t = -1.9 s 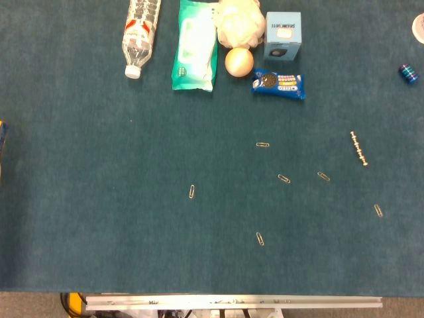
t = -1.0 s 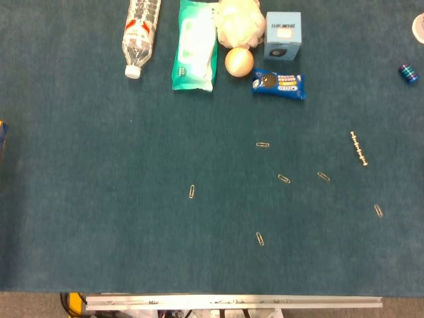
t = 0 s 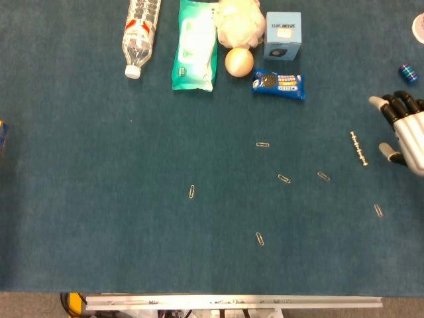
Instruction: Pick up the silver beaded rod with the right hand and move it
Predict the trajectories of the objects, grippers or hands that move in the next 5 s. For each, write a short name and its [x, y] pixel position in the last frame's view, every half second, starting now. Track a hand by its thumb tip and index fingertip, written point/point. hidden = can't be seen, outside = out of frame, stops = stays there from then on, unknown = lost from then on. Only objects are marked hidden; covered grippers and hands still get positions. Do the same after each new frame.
right robot hand: [382, 146]/[371, 100] [372, 148]/[362, 104] [365, 154]/[353, 113] [361, 163]/[347, 123] [362, 165]/[348, 127] [369, 160]/[356, 121] [368, 161]/[354, 121] [372, 157]/[359, 117] [370, 157]/[358, 118] [375, 155]/[362, 115] [376, 156]/[364, 116]

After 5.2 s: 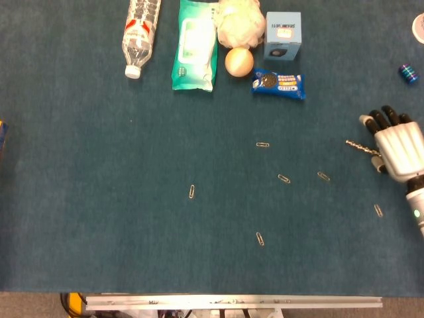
right robot hand: [374, 159]/[362, 119] [378, 154]/[367, 115] [378, 148]/[368, 109] [377, 149]/[367, 110] [379, 144]/[369, 107] [372, 144]/[362, 104] [357, 152]/[352, 125] [358, 148]/[354, 128] [356, 152]/[353, 135] [354, 153]/[351, 139] [353, 151]/[350, 140]

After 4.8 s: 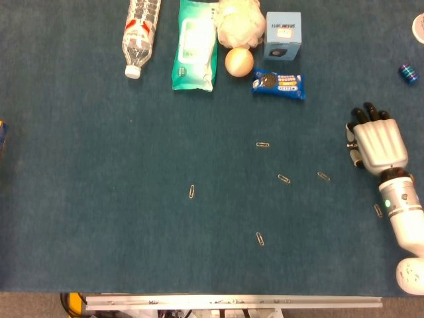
silver beaded rod: [366, 144] [366, 144] [366, 144] [366, 144] [366, 144] [365, 145] [364, 147] [366, 149] [363, 160] [358, 180] [358, 196]
right robot hand: [353, 152]/[350, 140] [352, 151]/[350, 140] [353, 150]/[351, 140] [354, 150]/[352, 140] [354, 150]/[352, 141] [352, 150]/[351, 142] [352, 151]/[351, 143] [355, 154]/[354, 146] [354, 167]/[353, 159] [350, 188]/[348, 180] [354, 203]/[350, 194]

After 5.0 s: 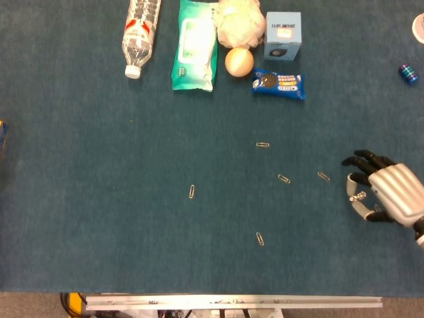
silver beaded rod: [358, 196] [368, 209] [373, 212] [377, 214] [379, 216] [381, 214] [374, 209] [358, 189] [341, 182] [332, 177] [328, 177]
metal paper clip: [378, 211] [378, 211] [378, 211] [378, 211] [379, 214] [382, 211] [374, 207] [358, 186] [341, 181] [332, 177] [328, 177]
right robot hand: [354, 203]/[350, 194] [366, 215]/[362, 207] [372, 219]/[367, 210] [377, 221]/[371, 213] [379, 224]/[373, 215] [382, 220]/[376, 212] [374, 216]/[369, 207] [358, 196]/[352, 188] [341, 187]/[335, 179] [333, 183]/[327, 175] [329, 183]/[323, 175]

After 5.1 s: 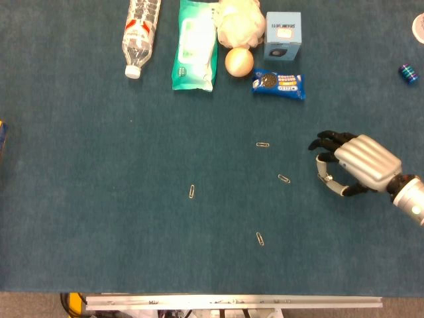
silver beaded rod: [328, 178] [316, 175] [301, 177] [293, 176] [290, 178] [292, 177] [309, 174] [352, 166] [371, 167] [352, 164] [352, 164]
metal paper clip: [328, 178] [316, 176] [301, 177] [293, 177] [290, 178] [292, 177] [309, 174] [351, 165] [371, 167] [368, 170] [368, 170]
metal paper clip: [323, 178] [315, 177] [302, 178] [297, 177] [293, 176] [296, 175] [313, 172] [354, 162] [376, 167] [369, 168] [370, 169]
metal paper clip: [284, 179] [284, 179] [284, 179] [284, 179] [283, 179] [287, 178] [303, 174] [344, 164] [366, 167] [368, 169] [368, 170]
right robot hand: [329, 183]/[323, 175] [317, 181]/[311, 174] [301, 182]/[295, 175] [294, 182]/[288, 175] [291, 183]/[284, 176] [293, 182]/[287, 175] [310, 178]/[304, 171] [354, 172]/[348, 165] [372, 172]/[368, 164] [377, 169]/[359, 129] [399, 163]/[386, 123]

